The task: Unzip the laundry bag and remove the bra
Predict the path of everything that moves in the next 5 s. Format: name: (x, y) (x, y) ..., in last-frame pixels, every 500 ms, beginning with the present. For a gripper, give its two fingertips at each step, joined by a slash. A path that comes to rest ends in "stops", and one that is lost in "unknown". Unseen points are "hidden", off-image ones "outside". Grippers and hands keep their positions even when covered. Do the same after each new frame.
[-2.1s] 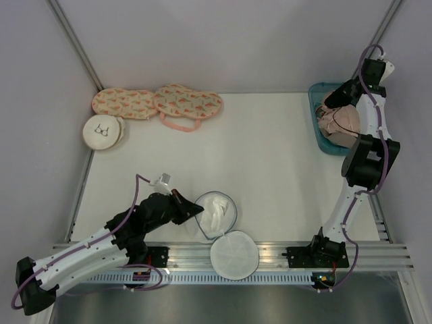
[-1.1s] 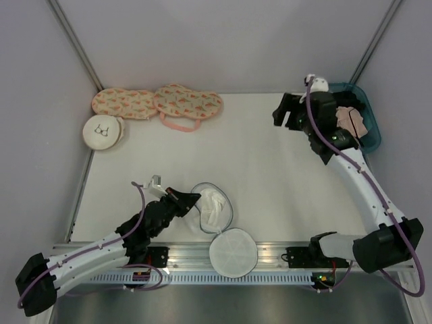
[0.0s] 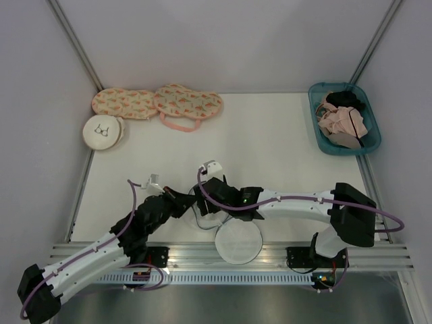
white bra: (211, 207) (209, 207) (209, 209) (209, 208) (233, 177) (304, 114) (354, 67) (346, 85) (338, 102) (343, 102) (345, 101)
robot's left gripper: (197, 196)/(197, 196) (195, 201)/(195, 201) (195, 203)/(195, 203) (195, 204)/(195, 204) (196, 204)/(196, 204) (198, 207)/(198, 207) (199, 209)/(199, 209) (198, 211)/(198, 211) (198, 211)/(198, 211) (198, 210)/(198, 210) (190, 206)/(190, 206)
robot's right gripper: (199, 204)/(214, 196) (204, 195)/(219, 189) (215, 192)/(215, 192) (199, 221)/(199, 221) (249, 162)/(249, 162) (326, 100)/(326, 100) (388, 48)/(388, 48) (370, 69)/(370, 69) (345, 97)/(357, 106) (356, 62)/(376, 77) (275, 157)/(293, 161)

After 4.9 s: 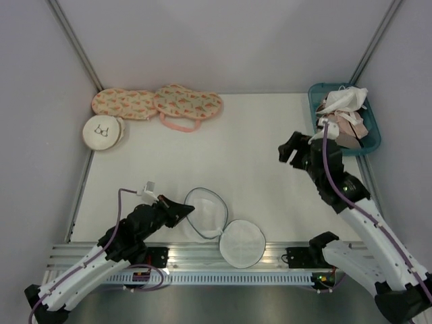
white mesh laundry bag: (223, 229) (211, 215) (201, 206) (203, 206) (204, 206) (197, 203) (190, 203) stops
robot's left gripper: (193, 206)/(193, 206) (177, 201)/(177, 201) (167, 196)/(167, 196) (172, 202)/(172, 202) (174, 203)/(174, 203) (175, 202)/(175, 202) (175, 205)/(180, 194) (174, 204)/(180, 191) (174, 204)/(179, 191) (174, 204)/(180, 191) (176, 203)/(186, 196)
robot's right gripper: (280, 146)/(299, 150) (239, 215)/(257, 212) (234, 225)/(247, 226) (235, 222)/(245, 225) (241, 224)/(241, 224) (224, 204)/(224, 204) (193, 209)/(193, 209) (178, 212)/(178, 212) (171, 221)/(180, 206) (185, 230)/(194, 213) (233, 208)/(253, 197)

